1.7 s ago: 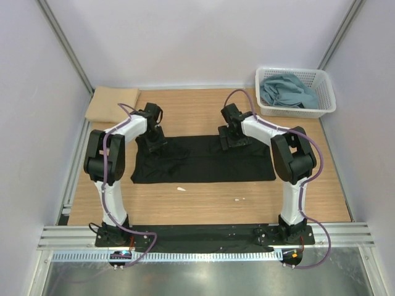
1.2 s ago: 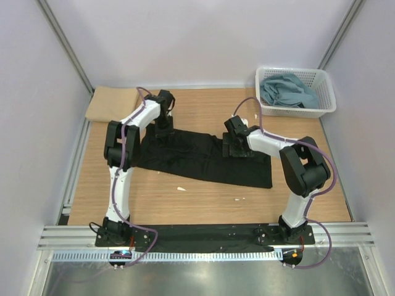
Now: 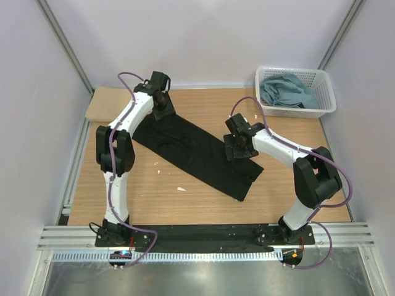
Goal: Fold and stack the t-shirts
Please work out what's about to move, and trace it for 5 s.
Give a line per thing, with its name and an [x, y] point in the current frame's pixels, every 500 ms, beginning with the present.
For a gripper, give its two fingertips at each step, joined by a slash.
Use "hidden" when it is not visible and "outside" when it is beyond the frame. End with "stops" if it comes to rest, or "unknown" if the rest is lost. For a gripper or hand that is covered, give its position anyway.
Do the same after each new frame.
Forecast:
black t-shirt: [199, 155] [204, 152] [210, 147] [211, 144] [210, 142] [210, 142] [205, 147] [199, 159] [199, 165] [199, 158] [196, 152]
robot's left gripper: [166, 120]/[173, 116] [173, 123]/[179, 120] [184, 114]/[190, 111] [182, 105]/[188, 101] [177, 124]/[186, 120] [161, 145]/[170, 140] [156, 151]/[165, 146] [160, 151]/[167, 148] [172, 151]/[174, 151] [177, 141]/[179, 140] [174, 137]/[177, 137]
robot's right gripper: [233, 159]/[248, 156] [234, 159]/[244, 158] [246, 147]/[258, 146] [239, 137]/[260, 136] [225, 148]/[242, 143] [224, 155]/[240, 147] [218, 158]/[236, 155] [192, 185]/[212, 184] [220, 150]/[235, 149] [226, 159]/[238, 157] [219, 160]/[230, 158]

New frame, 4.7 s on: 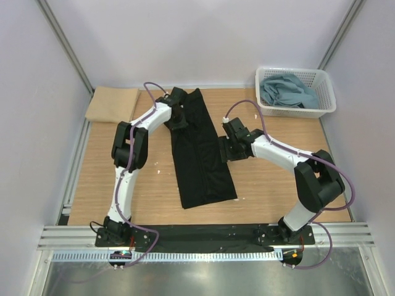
black t-shirt: [199, 150] [194, 153] [194, 153] [194, 153] [194, 153] [194, 153] [194, 153] [192, 155] [192, 158] [190, 148] [189, 140]
robot's left gripper: [181, 131]/[183, 131] [168, 139]/[173, 139] [170, 184]/[176, 182] [173, 201]/[178, 197] [180, 215]/[187, 209] [183, 213]/[188, 208] [184, 211]/[184, 211] [180, 211]/[180, 211] [175, 213]/[175, 213] [169, 181]/[169, 181] [168, 146]/[168, 146]
robot's right gripper: [223, 161]/[235, 159] [221, 163]/[231, 161] [227, 180]/[239, 179] [231, 189]/[238, 189] [233, 194]/[239, 194] [234, 196]/[240, 196] [233, 196]/[239, 197] [232, 198]/[233, 199] [224, 210]/[224, 210] [215, 171]/[215, 171] [209, 142]/[209, 142]

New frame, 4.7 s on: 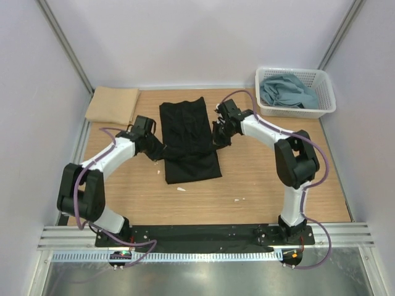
black t-shirt: [189, 142] [188, 138] [188, 136] [188, 134] [188, 132] stops
robot's left gripper: [169, 156]/[169, 156] [166, 142]/[166, 142] [165, 135]/[165, 135] [164, 136]/[164, 136] [163, 135]/[165, 133] [161, 123]/[164, 121] [182, 135]/[183, 134] [185, 122]/[185, 121] [184, 127]/[184, 126] [186, 126]/[187, 125] [192, 134]/[193, 133]
robot's right gripper: [210, 150]/[210, 150] [208, 136]/[208, 136] [207, 131]/[207, 131] [208, 126]/[208, 126] [208, 127]/[210, 128] [209, 127]/[217, 129] [197, 130]/[199, 131] [191, 120]/[191, 120] [191, 128]/[191, 128] [190, 127]/[190, 127] [204, 106]/[205, 107]

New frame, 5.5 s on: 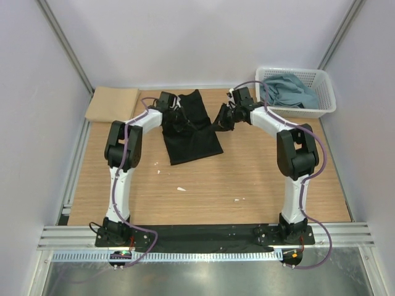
robot's left gripper: [196, 130]/[196, 129] [195, 127]/[195, 126] [191, 121]/[192, 120] [187, 120]/[188, 119] [172, 120]/[172, 119] [168, 113]/[170, 112] [184, 132]/[184, 131] [185, 149]/[185, 149] [183, 159]/[183, 159] [181, 162]/[181, 162] [177, 171]/[178, 170]
robot's right gripper: [210, 129]/[211, 130] [205, 131]/[206, 131] [200, 123]/[200, 123] [198, 117]/[198, 117] [201, 114]/[201, 114] [207, 111]/[207, 112] [209, 116]/[210, 117] [190, 142]/[190, 143] [197, 148]/[197, 149] [213, 147]/[214, 148] [229, 150]/[231, 152]

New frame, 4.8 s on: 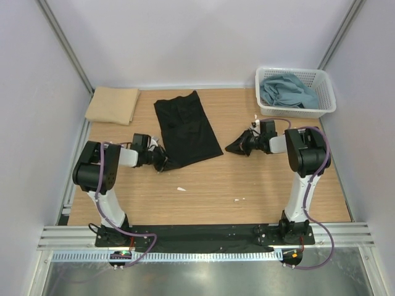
black t-shirt: [187, 130] [187, 133] [186, 136] [186, 136] [186, 136] [187, 137] [188, 146] [190, 165] [192, 177] [191, 173] [189, 167]
robot's left gripper: [180, 166]/[180, 166] [168, 168]/[173, 163] [166, 180]/[170, 172] [167, 178]/[168, 170] [168, 173]/[169, 169] [169, 170]/[169, 170] [164, 179]/[164, 179] [160, 196]/[160, 196] [154, 206]/[154, 206] [157, 176]/[157, 176] [161, 152]/[161, 152]
robot's right gripper: [226, 149]/[226, 150] [221, 156]/[227, 161] [220, 160]/[226, 165] [218, 159]/[222, 164] [216, 159]/[220, 163] [217, 162]/[217, 162] [222, 178]/[222, 178] [225, 199]/[225, 199] [226, 207]/[226, 207] [222, 179]/[222, 179] [217, 158]/[217, 158]

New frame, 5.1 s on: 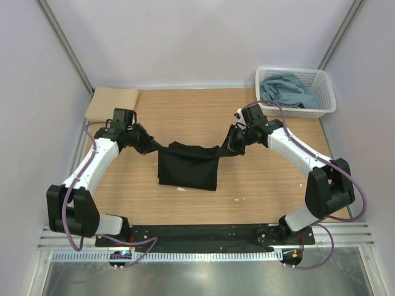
black t-shirt: [189, 166] [191, 159] [192, 148] [192, 138] [192, 138] [192, 138] [189, 148] [187, 154] stops
robot's left gripper: [161, 147]/[161, 147] [167, 139]/[167, 139] [172, 123]/[172, 123] [178, 120]/[179, 119] [170, 103]/[174, 100] [180, 126]/[184, 124] [177, 129]/[181, 127] [202, 151]/[208, 150] [197, 167]/[205, 167] [200, 152]/[208, 152] [200, 150]/[207, 150]
robot's right gripper: [217, 155]/[217, 155] [220, 150]/[220, 150] [219, 139]/[219, 139] [221, 135]/[222, 136] [218, 116]/[227, 122] [218, 122]/[222, 125] [211, 159]/[213, 161] [226, 154]/[235, 160] [216, 132]/[221, 136] [218, 150]/[220, 152] [217, 151]/[218, 152]

